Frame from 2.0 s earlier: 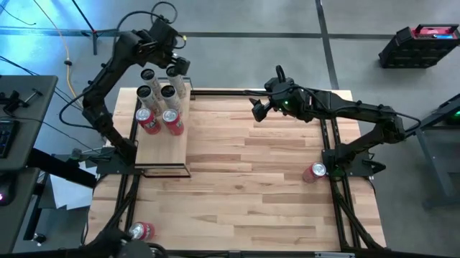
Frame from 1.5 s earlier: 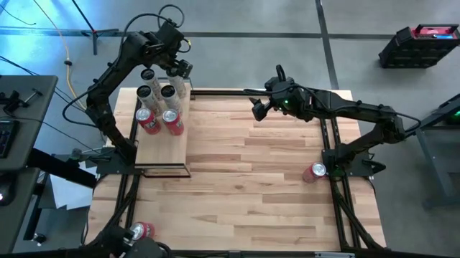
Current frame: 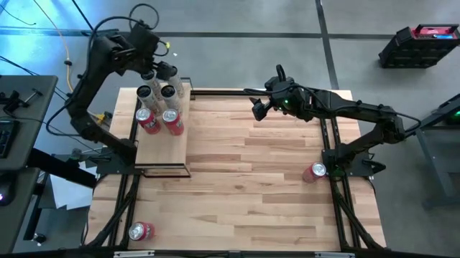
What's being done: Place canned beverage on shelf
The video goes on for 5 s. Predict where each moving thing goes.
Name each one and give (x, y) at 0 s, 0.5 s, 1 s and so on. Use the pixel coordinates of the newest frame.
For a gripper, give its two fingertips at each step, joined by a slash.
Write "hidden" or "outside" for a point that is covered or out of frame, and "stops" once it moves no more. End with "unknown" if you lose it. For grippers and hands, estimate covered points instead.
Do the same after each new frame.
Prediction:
robot's left gripper: (147, 63)/(163, 70) (139, 69)/(156, 74) (140, 70)/(156, 74) (138, 72)/(155, 76) (140, 73)/(156, 77) (143, 82)/(159, 87) (142, 77)/(159, 81) stops

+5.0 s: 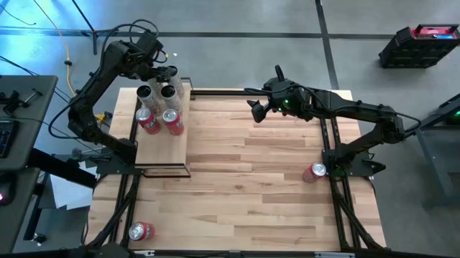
robot's left gripper: (143, 76)/(159, 78) (141, 72)/(157, 74) (143, 74)/(158, 76) (135, 88)/(150, 90) (133, 97)/(149, 99) (140, 93)/(155, 95) (140, 94)/(155, 96) (136, 93)/(151, 94) (141, 90)/(156, 93) stops

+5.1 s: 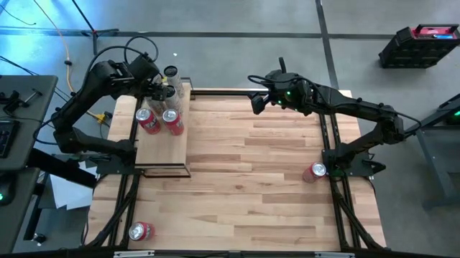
robot's left gripper: (141, 89)/(157, 92) (140, 87)/(156, 91) (140, 86)/(155, 91) (140, 85)/(155, 91) (140, 81)/(155, 87) (156, 66)/(171, 72) (147, 61)/(163, 67) (150, 62)/(166, 65) (147, 58)/(162, 62) (150, 62)/(165, 65) (149, 64)/(164, 67)

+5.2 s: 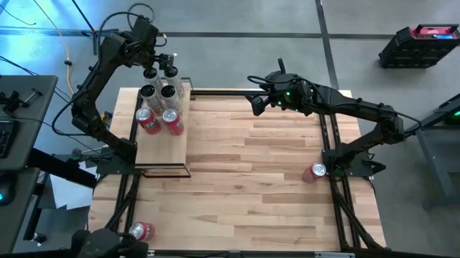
robot's left gripper: (149, 62)/(164, 64) (162, 52)/(175, 57) (178, 76)/(188, 87) (188, 94)/(199, 108) (186, 120)/(193, 139) (180, 137)/(186, 156) (179, 132)/(185, 150) (179, 129)/(187, 147) (180, 126)/(188, 143) stops
robot's right gripper: (246, 95)/(259, 87) (246, 102)/(257, 89) (247, 103)/(256, 88) (259, 119)/(265, 103) (287, 162)/(290, 145) (305, 170)/(311, 154) (314, 173)/(318, 156) (317, 173)/(315, 153) (320, 179)/(315, 160) (322, 181)/(316, 165) (316, 182)/(309, 168)

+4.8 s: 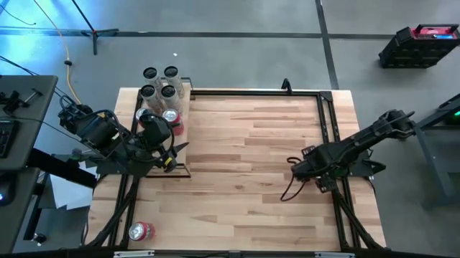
red soda can: hidden hidden (273, 167) (247, 167) (243, 168) stops
robot's left gripper: (180, 125)/(188, 142) (180, 126)/(188, 144) (177, 122)/(184, 140) (175, 131)/(179, 150) (176, 127)/(181, 146) (175, 134)/(179, 154) (179, 133)/(185, 153) (217, 142)/(220, 163) (232, 145)/(237, 163) (246, 154)/(247, 171) (242, 156)/(242, 173)
robot's right gripper: (319, 181)/(312, 167) (315, 183)/(310, 170) (269, 172)/(275, 160) (241, 171)/(249, 160) (235, 171)/(245, 160) (231, 164)/(242, 149) (257, 151)/(272, 136) (276, 153)/(293, 141) (293, 123)/(310, 112) (293, 125)/(310, 112) (293, 128)/(309, 115)

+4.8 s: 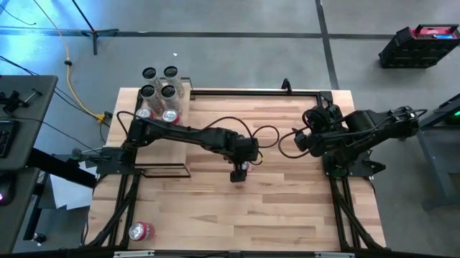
red soda can: (243, 168) (243, 168) (243, 168) (241, 166) (239, 163) (217, 151) (197, 144) (181, 147) (164, 150) (153, 151) (152, 151)
robot's left gripper: (245, 155)/(245, 172) (243, 156)/(242, 173) (241, 158)/(241, 174) (242, 161)/(241, 174) (237, 154)/(235, 167) (220, 132)/(220, 147) (187, 136)/(186, 152) (167, 141)/(165, 158) (158, 142)/(157, 158) (151, 142)/(150, 157) (146, 144)/(146, 159)
robot's right gripper: (293, 128)/(309, 115) (293, 128)/(309, 115) (293, 128)/(310, 115) (293, 127)/(310, 114) (293, 125)/(310, 113) (290, 119)/(307, 107) (279, 113)/(296, 103) (270, 116)/(288, 106) (263, 118)/(281, 109) stops

